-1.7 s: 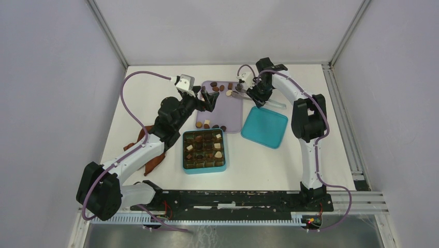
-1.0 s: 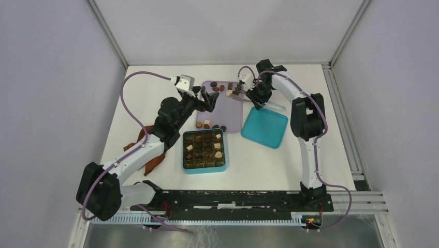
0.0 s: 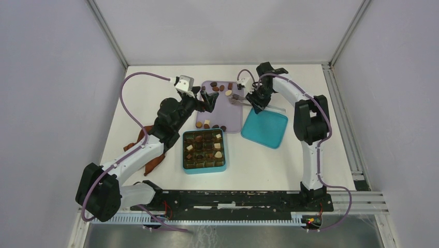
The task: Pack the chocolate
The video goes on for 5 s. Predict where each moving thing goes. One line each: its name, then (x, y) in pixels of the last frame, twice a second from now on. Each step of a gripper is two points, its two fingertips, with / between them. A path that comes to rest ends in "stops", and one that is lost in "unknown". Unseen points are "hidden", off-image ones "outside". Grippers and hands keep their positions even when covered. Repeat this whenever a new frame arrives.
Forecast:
metal tongs: (257, 105) (258, 118) (256, 135) (253, 141) (252, 141) (252, 142) (252, 143) stops
teal chocolate box: (204, 151) (204, 151) (204, 151) (204, 151) (204, 151) (204, 151) (204, 151) (204, 151) (201, 141) (202, 147) (205, 150)
brown square chocolate: (235, 97) (231, 111) (225, 133) (220, 145) (220, 147) (219, 148) (219, 149) stops
robot's left gripper: (201, 87)/(218, 92) (200, 87)/(217, 92) (188, 88)/(207, 92) (180, 94)/(199, 95) (174, 117)/(185, 115) (181, 136)/(187, 135) (181, 146)/(186, 145) (184, 146)/(184, 146) (180, 134)/(180, 134) (183, 141)/(183, 141) (183, 142)/(189, 142)
robot's right gripper: (256, 112)/(258, 108) (256, 122)/(258, 117) (255, 143)/(254, 137) (250, 150)/(248, 144) (250, 148)/(248, 142) (250, 150)/(248, 143) stops

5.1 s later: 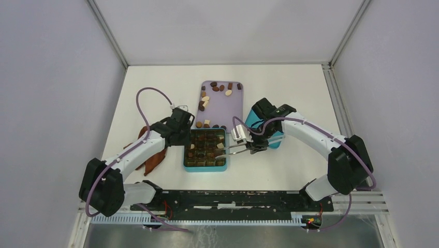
metal tongs: (250, 146) (250, 148) (250, 148) (250, 149) (252, 138) (260, 106) (261, 92) (261, 93) (261, 93) (260, 95) (260, 102)
brown square chocolate: (219, 153) (220, 157) (221, 158) (221, 161) stops
robot's left gripper: (182, 142)/(189, 141) (185, 121)/(200, 121) (191, 114)/(205, 115) (190, 114)/(205, 116) (185, 111)/(201, 112) (185, 104)/(203, 105) (182, 98)/(201, 101) stops
robot's right gripper: (250, 153)/(248, 147) (251, 155)/(249, 150) (252, 156)/(249, 151) (252, 157)/(249, 150) (251, 149)/(249, 144) (259, 112)/(260, 107) (261, 98)/(263, 93) (261, 100)/(264, 95) (260, 100)/(264, 95) (260, 100)/(263, 96) (259, 107)/(261, 103)

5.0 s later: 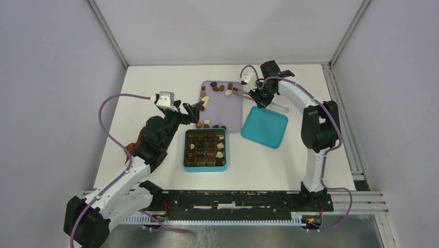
metal tongs: (260, 100) (256, 124) (242, 146) (242, 149) (242, 151) (250, 128) (257, 97) (255, 96) (254, 98) stops
dark chocolate piece: (235, 90) (220, 118) (210, 154) (212, 160) (211, 163) stops
robot's left gripper: (181, 100)/(200, 102) (170, 105)/(189, 106) stops
robot's right gripper: (259, 106)/(261, 103) (254, 130)/(254, 126) (243, 151)/(241, 147) (244, 155)/(242, 151) (245, 157)/(242, 151) (248, 137)/(247, 131) (255, 101)/(257, 96) (255, 104)/(257, 99) (254, 106)/(257, 100) (252, 105)/(255, 99) (250, 106)/(253, 101)

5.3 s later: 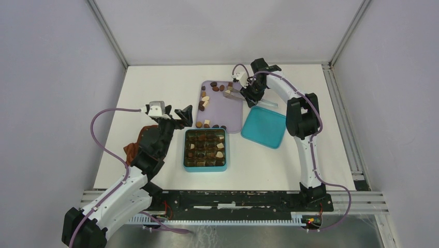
metal tongs: (250, 98) (252, 100) (253, 109) (242, 137) (234, 149) (230, 151) (229, 149) (239, 126) (252, 96) stops
white oval chocolate: (228, 92) (226, 92) (223, 100) (209, 138) (202, 156) (199, 160) (200, 163) stops
robot's left gripper: (171, 105)/(191, 105) (171, 106)/(190, 106) (175, 105)/(191, 102) (178, 125)/(188, 124) (177, 134)/(187, 133) (176, 132)/(186, 131) (176, 132)/(186, 130) (182, 122)/(192, 120) (180, 107)/(197, 106) stops
robot's right gripper: (250, 106)/(252, 102) (250, 107)/(252, 102) (251, 115)/(252, 109) (243, 148)/(242, 141) (234, 158)/(232, 151) (232, 157)/(229, 150) (231, 158)/(228, 149) (247, 124)/(248, 117) (251, 102)/(254, 95) stops

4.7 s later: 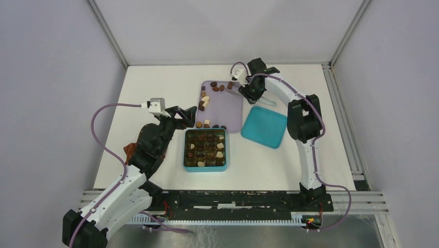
metal tongs: (251, 95) (250, 95) (248, 95) (249, 97) (251, 101) (251, 100) (252, 102) (254, 103) (251, 107) (240, 123) (225, 147)
brown rectangular chocolate: (230, 86) (230, 86) (228, 86) (227, 88) (229, 90) (229, 91) (229, 92) (228, 95) (224, 99) (208, 121) (192, 155)
robot's left gripper: (178, 106)/(195, 106) (178, 106)/(195, 106) (179, 106)/(195, 106) (179, 106)/(196, 106) (179, 106)/(195, 106) (178, 106)/(195, 107) (179, 106)/(196, 107) (179, 107)/(196, 107) (179, 109)/(197, 108) (172, 112)/(190, 109) (161, 112)/(180, 109)
robot's right gripper: (251, 102)/(255, 97) (249, 101)/(254, 96) (246, 103)/(250, 98) (248, 105)/(251, 101) (251, 108)/(255, 103) (251, 108)/(254, 103) (250, 109)/(253, 104) (253, 111)/(256, 106) (252, 111)/(255, 106) (237, 132)/(237, 125) (227, 157)/(224, 150)

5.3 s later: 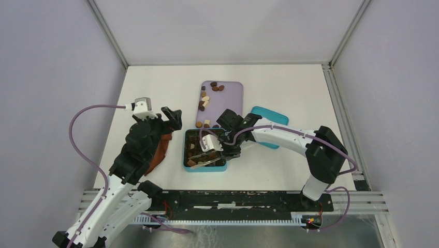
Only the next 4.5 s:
metal tongs: (222, 152) (224, 147) (226, 142) (248, 127) (287, 109) (302, 115) (304, 119) stops
robot's left gripper: (161, 114)/(180, 110) (161, 114)/(179, 110) (161, 114)/(180, 110) (175, 116)/(192, 115) (193, 116)/(207, 115) (184, 124)/(197, 122) (184, 132)/(199, 130) (180, 130)/(188, 130) (180, 143)/(187, 143) (185, 144)/(188, 144)
robot's right gripper: (226, 159)/(224, 153) (224, 158)/(221, 150) (222, 157)/(219, 149) (244, 131)/(244, 123) (282, 112)/(288, 109) (299, 120)/(305, 118) (301, 120)/(314, 117) (274, 115)/(282, 96) (264, 127)/(268, 111) (264, 128)/(268, 111)

